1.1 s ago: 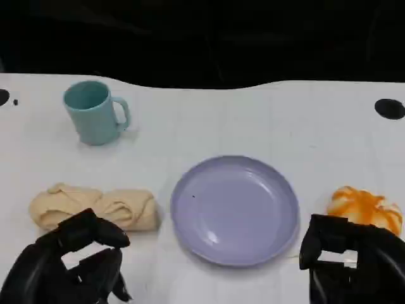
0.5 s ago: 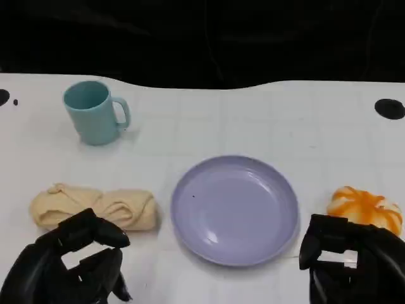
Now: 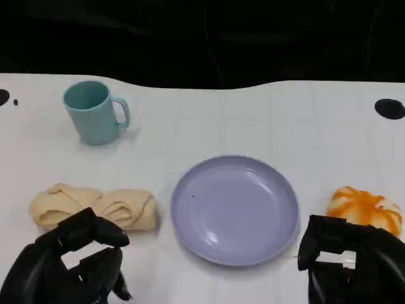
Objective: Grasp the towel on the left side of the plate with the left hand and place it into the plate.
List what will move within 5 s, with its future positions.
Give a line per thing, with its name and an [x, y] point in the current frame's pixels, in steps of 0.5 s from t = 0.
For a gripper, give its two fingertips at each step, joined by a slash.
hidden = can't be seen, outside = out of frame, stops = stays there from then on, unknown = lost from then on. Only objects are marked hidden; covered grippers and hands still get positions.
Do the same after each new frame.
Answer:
rolled beige towel: [94, 209] [94, 209] [94, 209] [94, 209] [94, 209] [94, 208] [94, 206] [99, 197] [130, 169] [186, 179] [209, 203]
left black gripper: [131, 300]/[128, 243] [138, 254]/[131, 207] [121, 250]/[110, 163] [114, 245]/[113, 173] [107, 240]/[116, 183] [102, 235]/[118, 191] [103, 228]/[116, 191] [110, 218]/[119, 184] [143, 198]/[146, 155] [194, 206]/[204, 161] [212, 226]/[236, 183]
right black gripper: [319, 294]/[301, 269] [316, 296]/[298, 271] [314, 295]/[296, 270] [313, 296]/[295, 270] [313, 296]/[294, 271] [312, 297]/[293, 272] [310, 298]/[292, 273] [309, 299]/[290, 274] stops

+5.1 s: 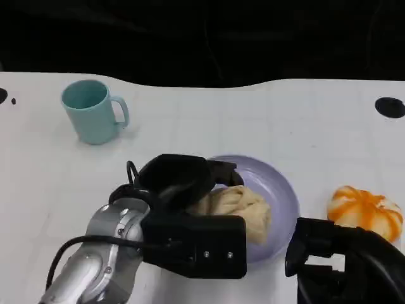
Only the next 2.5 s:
left black gripper: [216, 231]/[242, 187] [199, 224]/[222, 179] [181, 217]/[202, 170] [165, 219]/[180, 169] [151, 253]/[150, 196] [137, 287]/[121, 223]
right black gripper: [308, 300]/[288, 275] [307, 298]/[287, 274] [306, 297]/[286, 272] [306, 296]/[286, 271] [310, 295]/[291, 269] [315, 294]/[296, 268]

